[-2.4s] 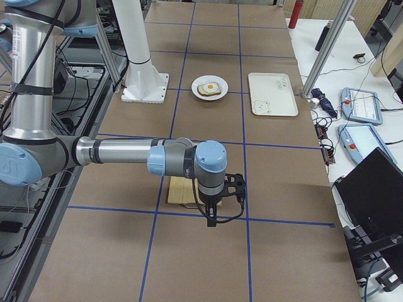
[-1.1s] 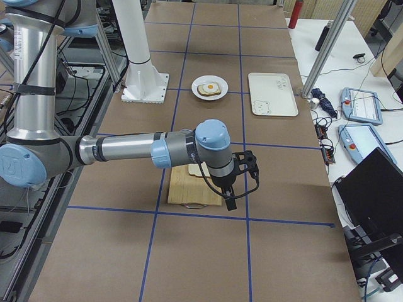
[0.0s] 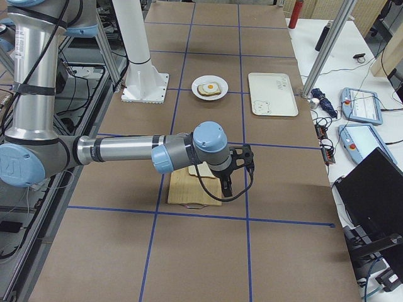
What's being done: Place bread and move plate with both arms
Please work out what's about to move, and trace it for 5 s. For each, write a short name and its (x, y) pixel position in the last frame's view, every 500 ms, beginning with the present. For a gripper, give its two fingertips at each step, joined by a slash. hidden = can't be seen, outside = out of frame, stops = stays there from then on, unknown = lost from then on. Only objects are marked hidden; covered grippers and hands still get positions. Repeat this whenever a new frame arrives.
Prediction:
plain bread slice: (202, 169) (202, 169) (202, 169) (202, 169) (202, 169) (203, 167) (204, 166) (207, 162) (210, 153) hidden hidden
robot's right gripper: (226, 170)/(230, 192) (221, 163)/(220, 183) (217, 163)/(215, 180) (211, 164)/(210, 177) (208, 168)/(207, 179) (208, 171)/(207, 180) (208, 174)/(208, 176) (211, 167)/(211, 168) (216, 155)/(216, 156) (220, 146)/(220, 146) (233, 122)/(233, 122)

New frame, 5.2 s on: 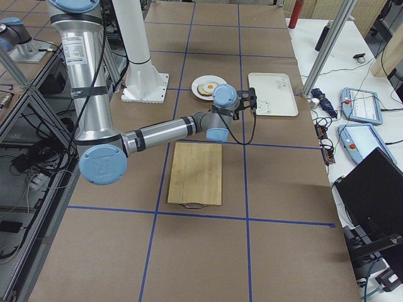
robot's left gripper: outside outside outside outside outside outside outside outside (241, 8)/(238, 10) (234, 32)/(233, 33) (221, 54)/(220, 54)
robot's right gripper: (237, 109)/(237, 109) (233, 81)/(233, 81) (213, 73)/(213, 73) (207, 79)/(207, 79) (213, 85)/(213, 85) (215, 89)/(215, 90) (217, 81)/(220, 91) (244, 89)/(247, 104) (266, 118)/(269, 133) (259, 158)/(262, 176) (232, 197)/(233, 218)

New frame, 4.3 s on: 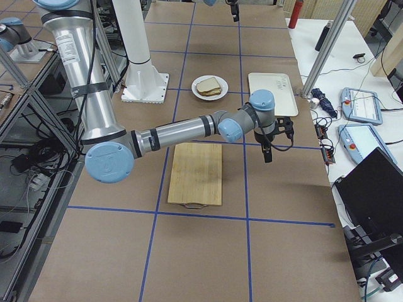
robot's left gripper: (238, 24)/(236, 25) (226, 47)/(225, 47) (210, 66)/(210, 66) (202, 78)/(201, 78) (202, 80)/(201, 79) (203, 80)/(203, 79) (204, 80)/(204, 79) (206, 79)/(206, 78) (206, 81)/(206, 81) stops
robot's right gripper: (265, 145)/(268, 161) (240, 187)/(242, 208) (224, 202)/(225, 225) (219, 200)/(219, 223) stops

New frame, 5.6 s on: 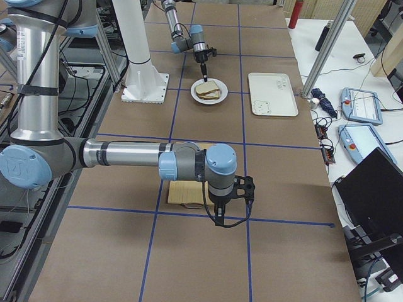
plain bread slice: (207, 88) (211, 86) (215, 85) (227, 83) (249, 81) (265, 83) (273, 88) stops
white round plate: (209, 91) (213, 89) (217, 88) (230, 86) (251, 83) (267, 85) (275, 90) stops
bread slice with fried egg: (208, 93) (212, 91) (216, 89) (229, 87) (251, 85) (266, 86) (274, 91) stops
robot's left gripper: (206, 85)/(206, 84) (206, 84)/(206, 84) (209, 81)/(209, 81) (222, 74)/(223, 74) (241, 75)/(241, 75) (255, 80)/(256, 80) (261, 85)/(262, 85) (249, 82)/(257, 78) (232, 74)/(238, 71) (228, 63)/(227, 67) (233, 50)/(228, 59)

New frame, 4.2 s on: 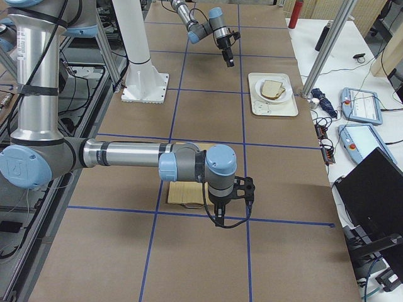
robot's left gripper: (230, 69)/(232, 69) (230, 58)/(227, 65) (235, 40)/(229, 50) (241, 13)/(236, 24) (234, 3)/(231, 11) (223, 2)/(221, 8) outside/(217, 4) (213, 0)/(212, 4) stops
robot's right gripper: (220, 200)/(220, 223) (220, 200)/(219, 223) (219, 201)/(219, 224) (219, 201)/(218, 224) (216, 203)/(215, 226) (214, 203)/(215, 226) (217, 200)/(218, 223) (217, 200)/(218, 223) (215, 201)/(216, 225) (214, 203)/(214, 226) (213, 204)/(213, 227)

